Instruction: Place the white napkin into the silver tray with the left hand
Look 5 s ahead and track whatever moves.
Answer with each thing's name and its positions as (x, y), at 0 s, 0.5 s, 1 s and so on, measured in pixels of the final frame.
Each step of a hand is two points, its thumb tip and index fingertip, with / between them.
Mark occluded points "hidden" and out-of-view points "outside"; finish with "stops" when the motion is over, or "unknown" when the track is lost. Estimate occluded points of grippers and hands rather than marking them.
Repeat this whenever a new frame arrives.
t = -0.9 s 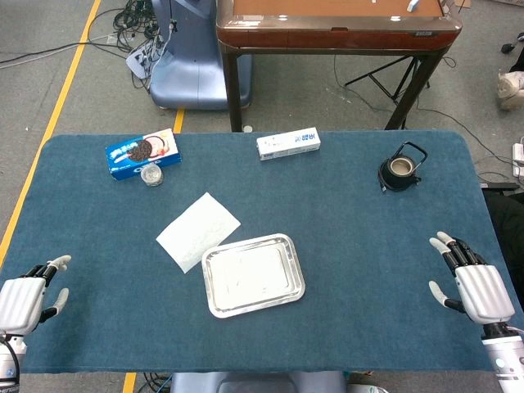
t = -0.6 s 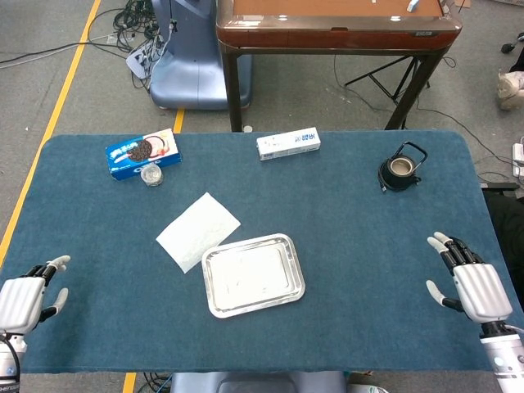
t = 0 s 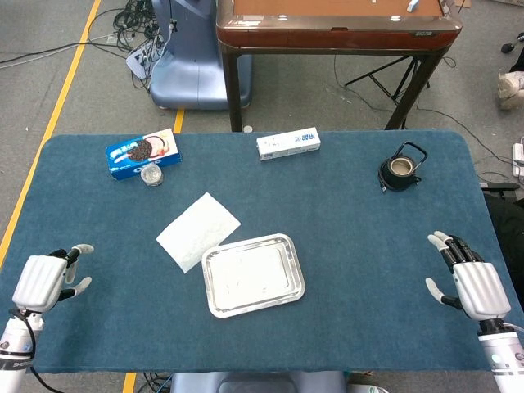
left robot hand: (89, 279)/(69, 282) (124, 273)/(115, 259) (145, 272)/(155, 242) (162, 271)/(178, 237) (169, 269)/(181, 238) (170, 265)/(180, 237) (172, 263)/(178, 236) (174, 255)/(178, 240) (175, 254)/(178, 243) stops
right robot hand: (427, 279)/(429, 237) (427, 278)/(428, 236) (432, 277)/(433, 236) (436, 276)/(438, 238) stops

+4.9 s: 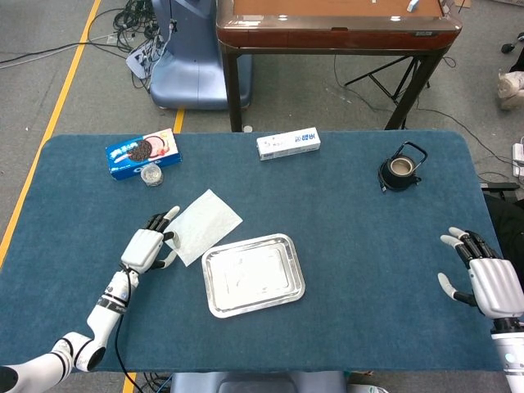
white napkin: (200, 227) (198, 227) (208, 237) (230, 269) (234, 274) (239, 277) (245, 277) (250, 277) stops
left robot hand: (175, 251)/(178, 247) (174, 248)/(176, 246) (186, 253)/(188, 251) (201, 278)/(204, 278) (202, 285)/(205, 284) (205, 288)/(208, 287) (209, 287)/(213, 287) (210, 286)/(218, 277) (210, 289)/(221, 269) (180, 282)/(191, 256) (138, 276)/(147, 247)

